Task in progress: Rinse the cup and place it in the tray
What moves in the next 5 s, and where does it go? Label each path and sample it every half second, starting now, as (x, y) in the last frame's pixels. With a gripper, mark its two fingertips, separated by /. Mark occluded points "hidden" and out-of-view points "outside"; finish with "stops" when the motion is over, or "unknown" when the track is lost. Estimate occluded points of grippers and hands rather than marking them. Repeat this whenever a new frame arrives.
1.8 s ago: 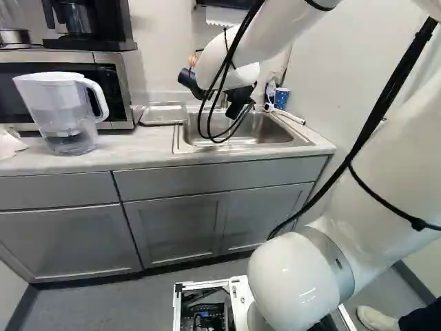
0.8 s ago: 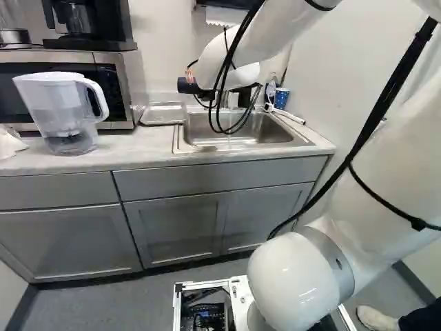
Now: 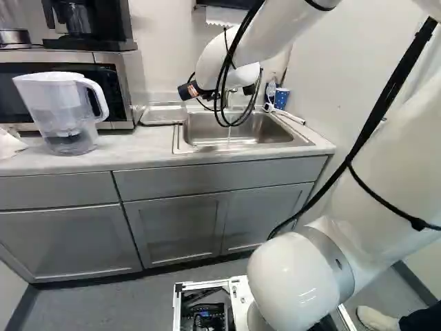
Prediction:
dark blue cup: (196, 88) (195, 89) (197, 91) (198, 92) (199, 92) (200, 92) (198, 92) (190, 92) (181, 93) (174, 94) (172, 100)
robot gripper: (198, 79)/(203, 94) (195, 80)/(204, 93) (194, 82)/(206, 91) (193, 84)/(208, 90) (193, 86)/(208, 89) (193, 88)/(209, 87) (190, 88)/(206, 86) (182, 88)/(198, 87) (173, 89)/(189, 88) (166, 90)/(182, 89) (164, 95)/(180, 94)

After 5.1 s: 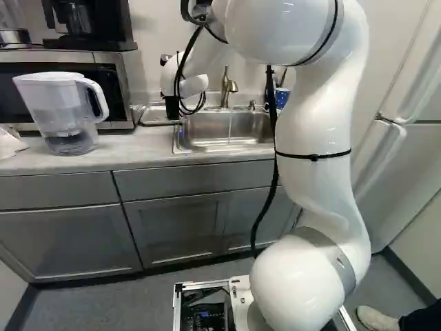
robot gripper: (163, 96)/(180, 95) (161, 96)/(183, 95) (157, 93)/(188, 93) (156, 88)/(189, 87) (155, 82)/(189, 81) (158, 75)/(193, 74) (164, 68)/(198, 67) (170, 61)/(204, 60) (179, 53)/(213, 52) (187, 48)/(221, 47) (194, 48)/(227, 46)

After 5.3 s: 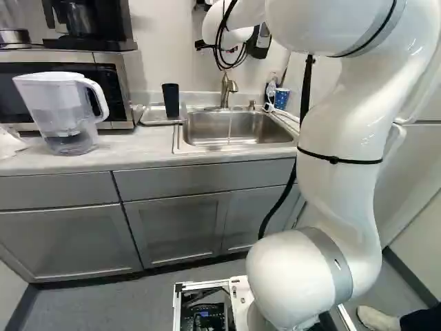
robot gripper: (198, 49)/(231, 48) (198, 52)/(231, 50) (199, 55)/(232, 53) (200, 59)/(232, 57) (200, 62)/(233, 61) (201, 65)/(233, 63) (201, 67)/(234, 66) (203, 68)/(236, 67) (208, 69)/(241, 68) (212, 77)/(246, 76) (217, 90)/(250, 89)

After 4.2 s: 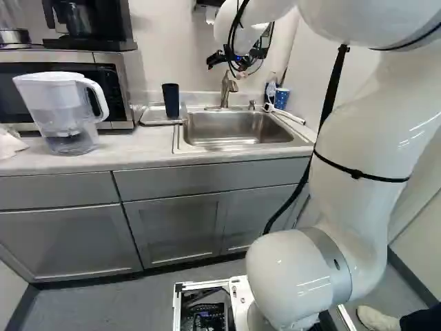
dark blue cup: (172, 101) (172, 101) (172, 101) (172, 101) (172, 101) (172, 101) (174, 99) (176, 96) (179, 93) (181, 90) (181, 89)
robot gripper: (209, 69)/(243, 68) (214, 82)/(247, 81) (219, 95)/(252, 94) (223, 105)/(255, 104) stops

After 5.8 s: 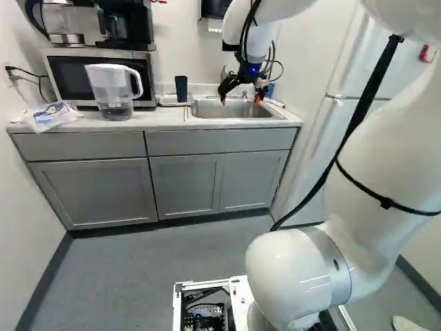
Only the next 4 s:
robot gripper: (224, 105)/(256, 104) (223, 109)/(255, 108) (222, 113)/(254, 112) (220, 117)/(254, 117) (220, 126)/(254, 126) (219, 135)/(254, 135) (220, 143)/(256, 143) (222, 148)/(258, 150) (223, 152)/(260, 154)

